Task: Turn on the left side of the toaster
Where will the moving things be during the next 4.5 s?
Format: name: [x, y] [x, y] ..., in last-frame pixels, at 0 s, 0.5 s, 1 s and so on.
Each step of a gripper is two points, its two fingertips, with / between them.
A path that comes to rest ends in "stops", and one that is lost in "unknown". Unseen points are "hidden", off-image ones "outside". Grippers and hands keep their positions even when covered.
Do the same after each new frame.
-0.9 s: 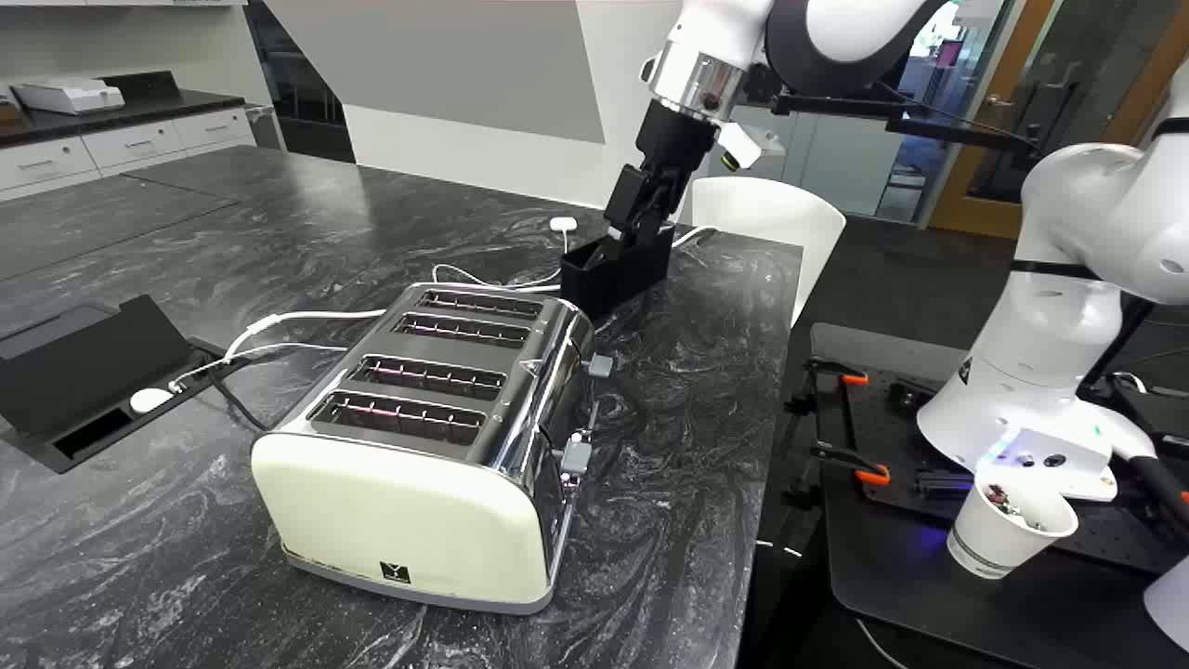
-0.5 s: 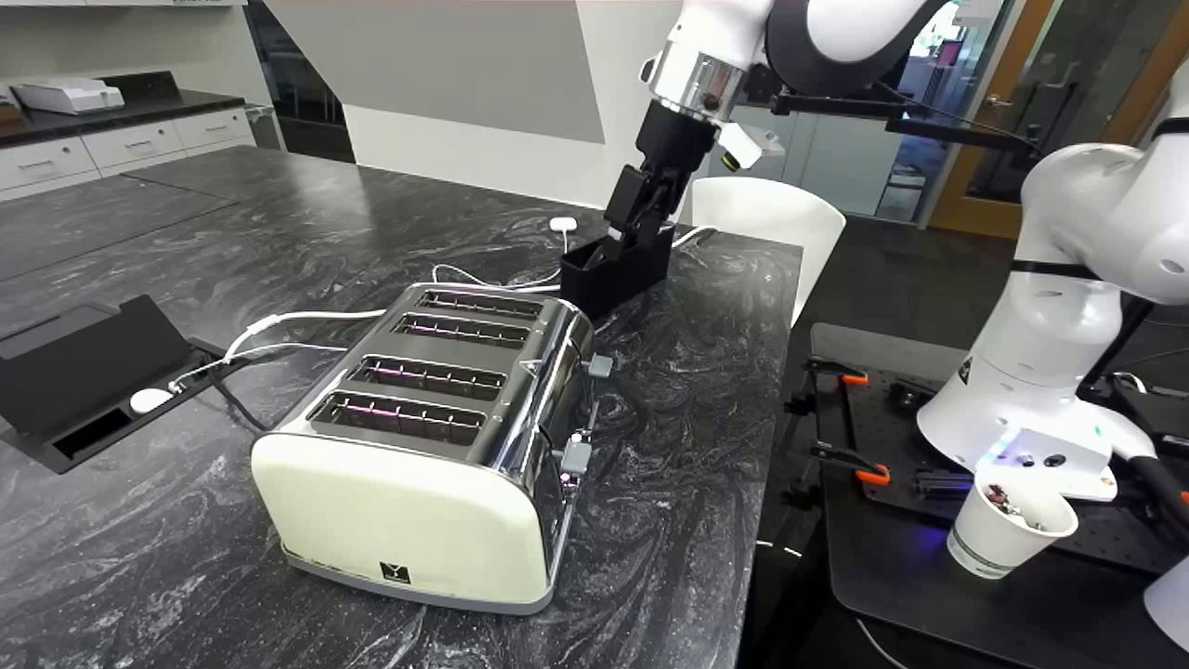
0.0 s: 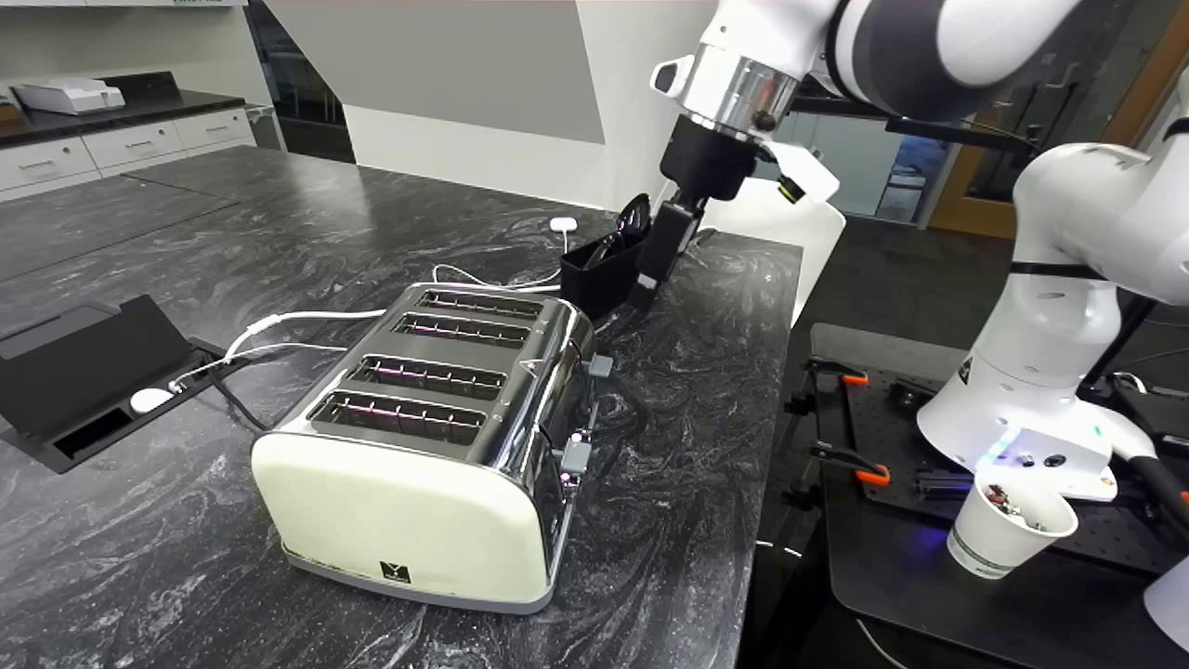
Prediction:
gray toaster lever: [576, 455] [576, 455] [576, 455] [576, 455] [576, 458] [575, 472] [573, 494] [565, 503] [565, 496] [567, 493]
gripper: [655, 277]/[638, 304] [664, 317]/[649, 352] [622, 343]/[618, 352] [596, 411]/[595, 412] [583, 444]/[582, 445] [579, 457]/[579, 458] [575, 481]/[575, 482] [567, 489]/[567, 490] [565, 478]/[565, 479] [628, 444]/[627, 445]

